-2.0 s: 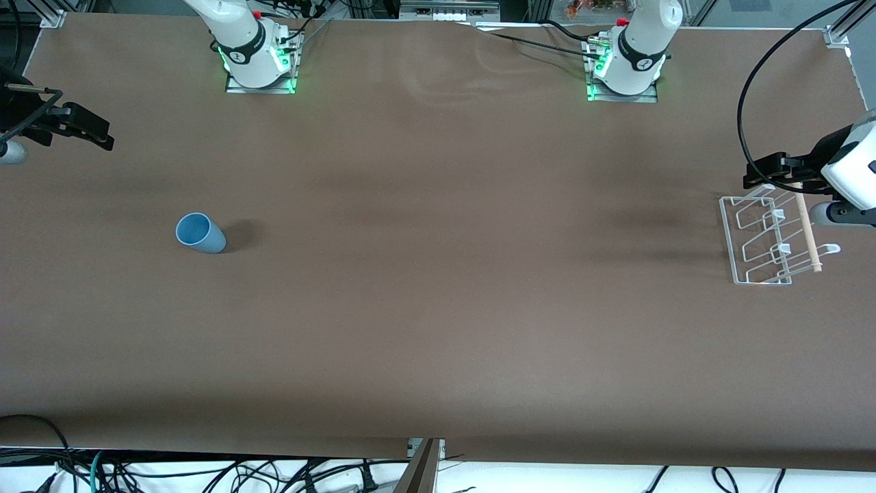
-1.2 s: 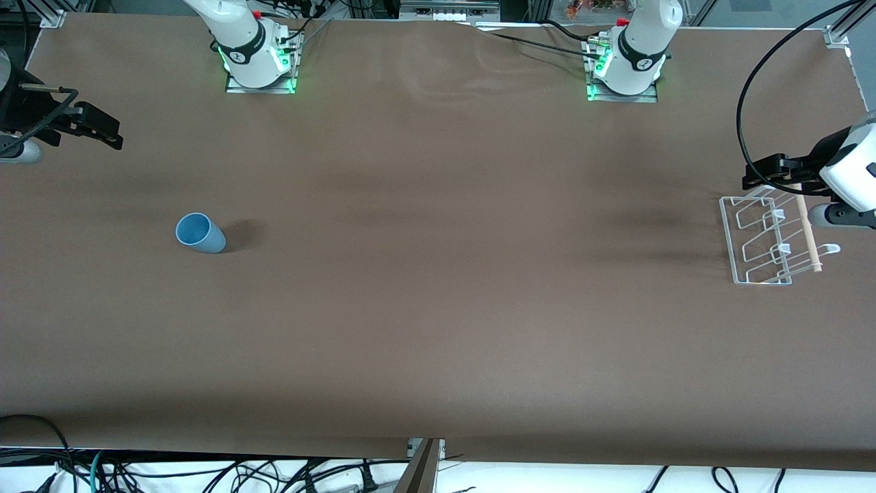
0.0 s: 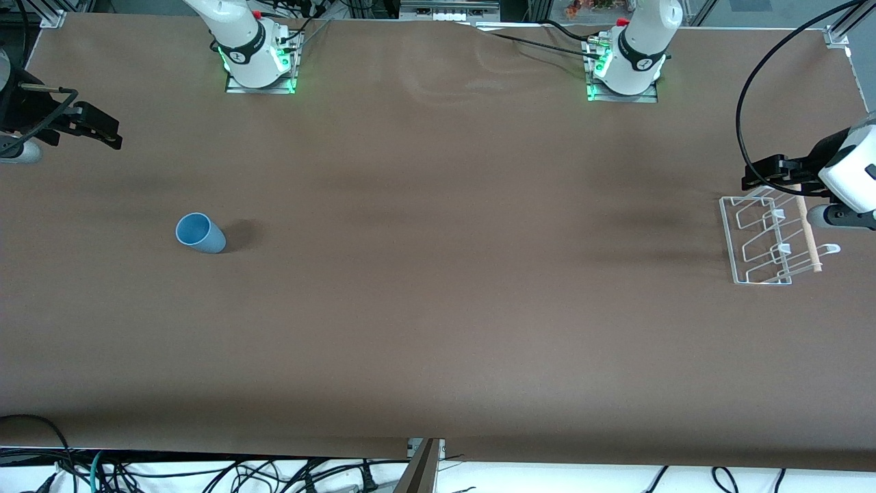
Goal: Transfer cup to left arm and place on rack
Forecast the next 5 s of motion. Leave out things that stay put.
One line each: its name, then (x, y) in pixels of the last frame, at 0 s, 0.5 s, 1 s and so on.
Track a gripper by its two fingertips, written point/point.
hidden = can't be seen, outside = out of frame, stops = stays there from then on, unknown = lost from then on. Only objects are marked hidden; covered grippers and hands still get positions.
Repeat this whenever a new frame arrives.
robot's left gripper: (745, 184)/(800, 187) (744, 184)/(799, 187) (740, 184)/(794, 187) (735, 185)/(789, 189) (735, 185)/(787, 189) (733, 185)/(785, 189) (732, 185)/(785, 189) (730, 183)/(783, 192) (729, 182)/(781, 193) (728, 181)/(778, 198) (727, 182)/(774, 209)
robot's right gripper: (60, 141)/(117, 144) (61, 139)/(118, 142) (66, 142)/(122, 146) (76, 149)/(130, 152) (81, 162)/(134, 165) (86, 171)/(137, 174) (76, 170)/(128, 174) (76, 169)/(129, 174) (100, 171)/(149, 175) (138, 204)/(182, 206) (130, 204)/(175, 206)

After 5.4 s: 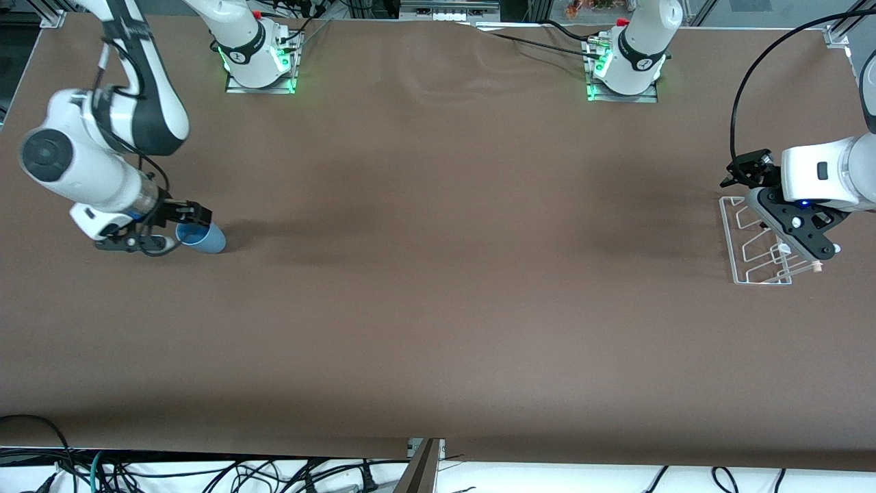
blue cup: (201, 233) (201, 233) (201, 233) (201, 233) (201, 234) (240, 220) (352, 213) (448, 206) (466, 203) (483, 201) (529, 205)
robot's left gripper: (726, 184)/(763, 221) (721, 186)/(749, 229) (676, 193)/(695, 238) (644, 193)/(660, 241) (619, 184)/(631, 233) (597, 185)/(607, 235) (544, 189)/(554, 240) (509, 186)/(518, 236) (492, 176)/(498, 225) (490, 183)/(498, 230) (489, 194)/(496, 229)
robot's right gripper: (165, 223)/(205, 224) (185, 224)/(216, 225) (163, 231)/(196, 231) (177, 229)/(191, 229) (173, 231)/(175, 231) (218, 216)/(220, 216) (357, 209)/(358, 208) (428, 209)/(429, 208) (464, 201)/(466, 200) stops

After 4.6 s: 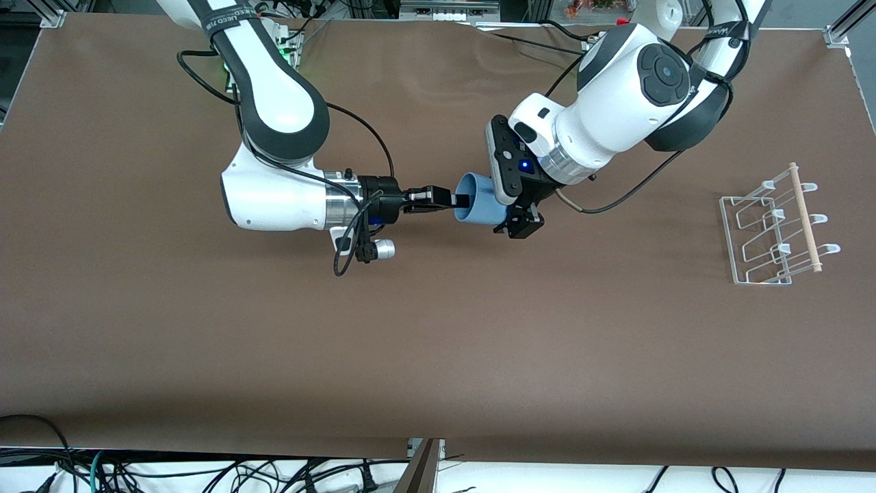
blue cup: (487, 200) (541, 206) (595, 212) (639, 216) hidden (794, 156) (798, 162) (798, 166) (801, 172) (795, 179) (779, 187)
robot's left gripper: (490, 185)/(497, 230) (489, 194)/(496, 229) (530, 198)/(539, 233) (663, 191)/(678, 225) (769, 157)/(789, 189) (795, 139)/(808, 172) (808, 148)/(810, 180) (820, 155)/(819, 187) (819, 164)/(817, 194) (812, 169)/(811, 197) (804, 172)/(802, 201)
robot's right gripper: (466, 202)/(467, 201) (465, 202)/(471, 200) (436, 206)/(458, 194) (299, 210)/(333, 197) (165, 212)/(216, 205) (67, 167)/(124, 169) (69, 157)/(121, 159) (48, 142)/(101, 147) (53, 146)/(107, 149) stops

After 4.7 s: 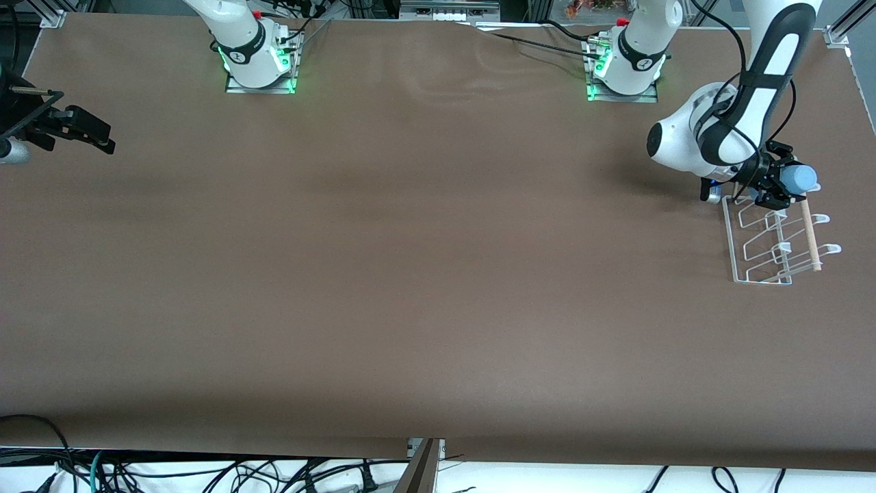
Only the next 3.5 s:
blue cup: (791, 181) (772, 190) (754, 199) hidden (754, 199) stops
robot's left gripper: (807, 170)/(806, 199) (804, 170)/(803, 206) (796, 165)/(811, 200) (766, 179)/(805, 207) (761, 200)/(816, 225) (741, 204)/(797, 208) (730, 184)/(782, 179) (731, 185)/(783, 180)
robot's right gripper: (55, 146)/(110, 149) (56, 144)/(111, 147) (57, 144)/(112, 147) (58, 154)/(113, 157) (63, 158)/(116, 161) (45, 157)/(99, 161) stops

